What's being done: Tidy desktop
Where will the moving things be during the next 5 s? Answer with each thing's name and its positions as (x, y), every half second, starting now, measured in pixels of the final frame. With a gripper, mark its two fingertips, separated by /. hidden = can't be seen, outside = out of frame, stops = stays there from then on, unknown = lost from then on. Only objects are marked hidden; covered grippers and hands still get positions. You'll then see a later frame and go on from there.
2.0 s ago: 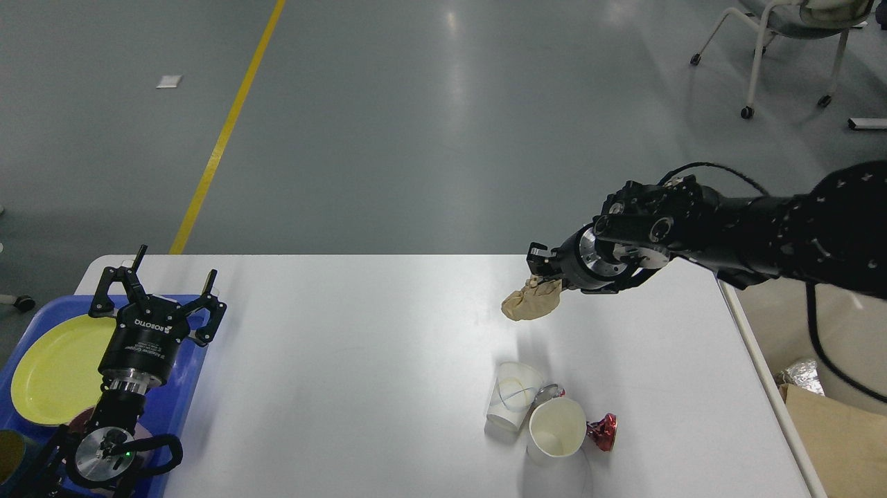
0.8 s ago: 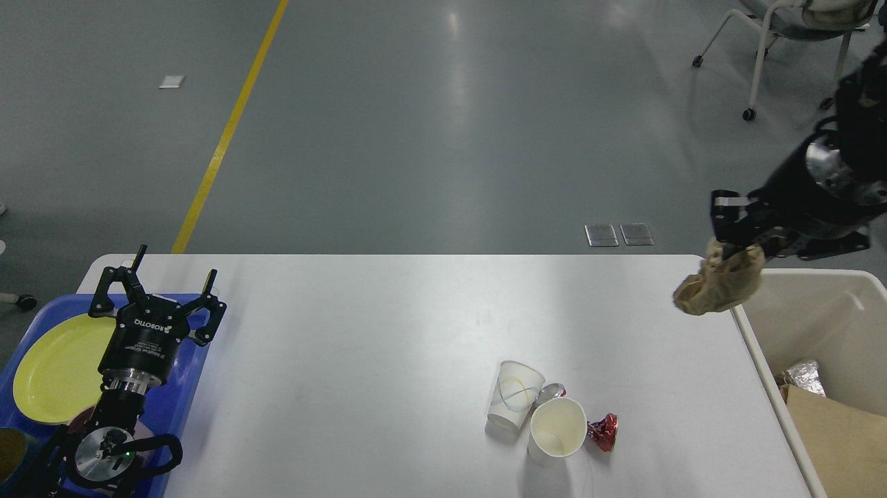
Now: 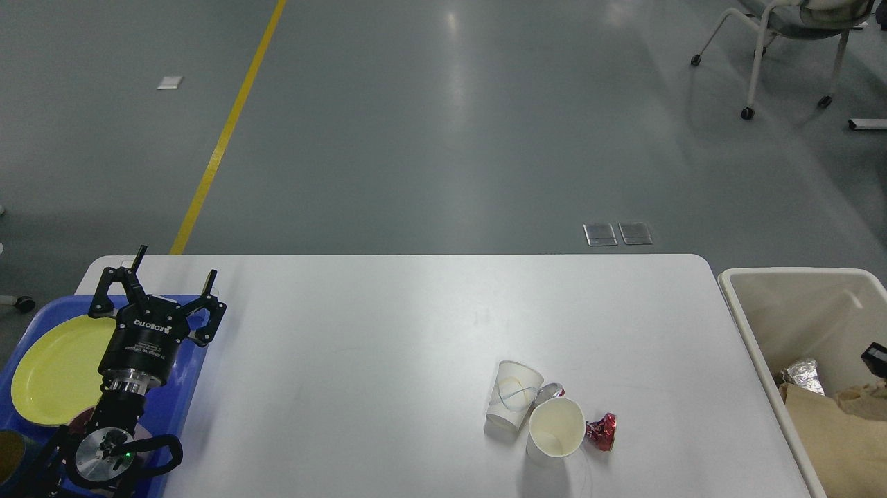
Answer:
crumpled brown paper: (865, 403) (844, 440) (839, 451) hidden hidden hidden hidden hidden hidden hidden hidden
robot's right gripper: outside (882, 435)/(882, 435) (850, 433)/outside (855, 410)/outside (838, 354)/outside (724, 243)/(792, 257) (641, 255)/(720, 254) (626, 280)/(710, 280) (592, 356)/(664, 359) (564, 405)/(628, 410) (559, 424)/(611, 429)

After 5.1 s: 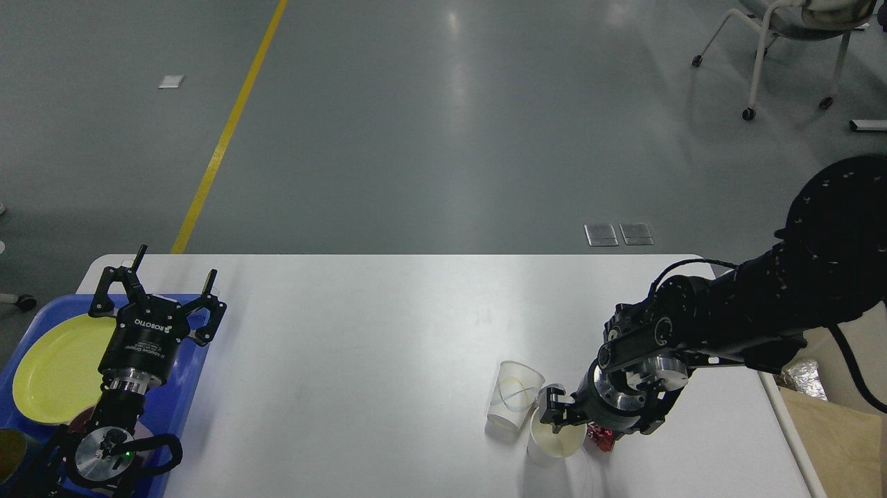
plain white paper cup: (557, 430) (559, 433) (585, 386) (611, 338) (669, 303) (779, 288) (853, 363) (843, 422) hidden hidden (812, 454)
robot's right gripper: (563, 426)/(602, 430) (581, 433)/(581, 433) (580, 431)/(580, 431) (629, 346)/(629, 346) (674, 292)/(674, 292) (808, 291)/(808, 291) outside (870, 434)/(870, 434) (844, 427)/outside (839, 423)/outside (839, 391)/outside

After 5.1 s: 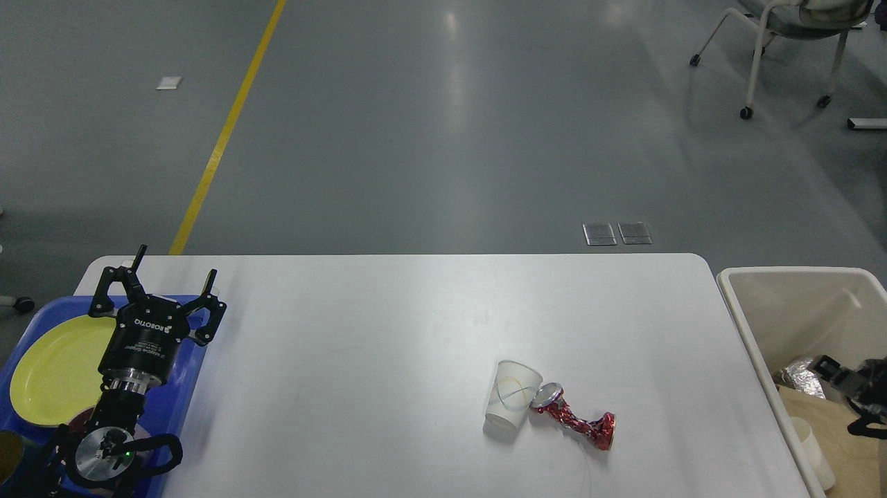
robot's right gripper: (834, 372)/outside (743, 282)/(815, 302) (627, 291)/(710, 288) (613, 289)/(700, 288) (598, 312)/(677, 315) (559, 383)/(623, 382) (556, 407)/(608, 398) (562, 427)/(601, 395) (569, 436)/(605, 407) (566, 438)/(592, 417) (586, 427)/(586, 427)

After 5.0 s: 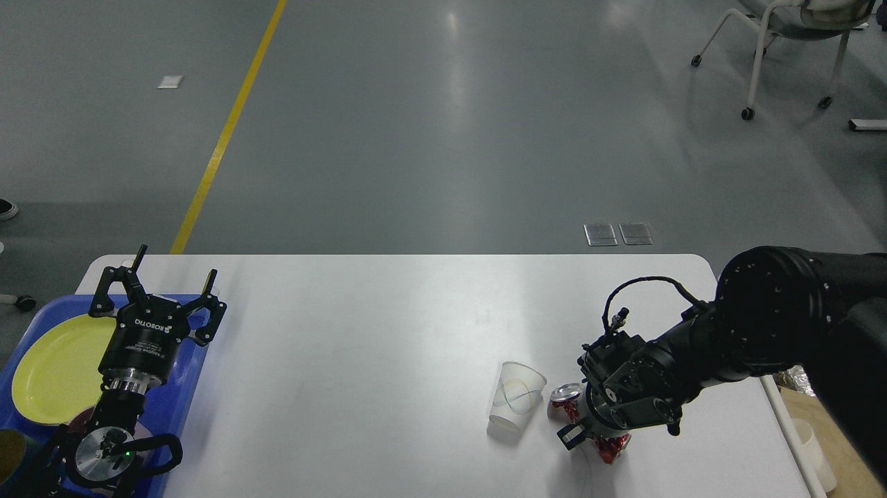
crushed red can: (589, 422) (606, 392) (630, 350) (668, 321) (791, 333) (850, 370) (858, 406) (860, 417) (823, 447) stops
robot's right gripper: (586, 427)/(586, 427) (586, 418)/(586, 418) (609, 363)/(609, 363) (623, 294)/(623, 294) (757, 293)/(757, 293) (854, 361)/(854, 361) (857, 406)/(857, 406) (834, 397)/outside (827, 391)/(884, 432) (819, 334)/(874, 372) (707, 229)/(778, 243)

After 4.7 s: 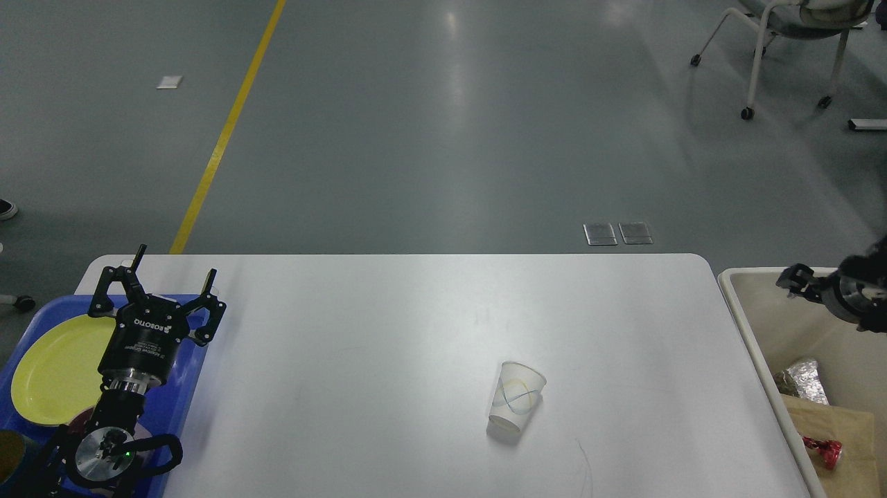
white paper cup with line pattern: (517, 398) (517, 398) (517, 398) (517, 398) (517, 398) (517, 398) (517, 398) (518, 398) (521, 396) (543, 375) (605, 311)
robot's right gripper: (790, 287)/(854, 315) (658, 217)/(736, 222) (650, 256)/(741, 254) (617, 265)/(701, 267) (530, 333)/(592, 349) (495, 364)/(548, 385) (489, 379)/(540, 402) (497, 392)/(538, 411) (508, 401)/(519, 406) (523, 390)/(534, 396) (583, 318)/(597, 321)

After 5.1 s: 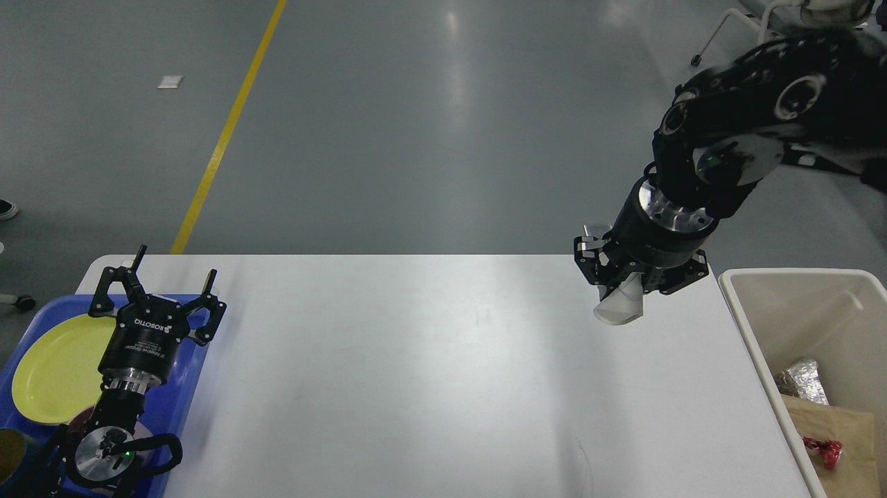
white paper cup with line pattern: (624, 290) (751, 287) (863, 284) hidden hidden hidden hidden (840, 486) stops
robot's right gripper: (599, 299)/(612, 301) (657, 275)/(667, 276) (886, 300)/outside outside outside (862, 433)/outside (857, 421)/outside (875, 401)/outside outside (782, 224)/(786, 278) (677, 148)/(639, 194)

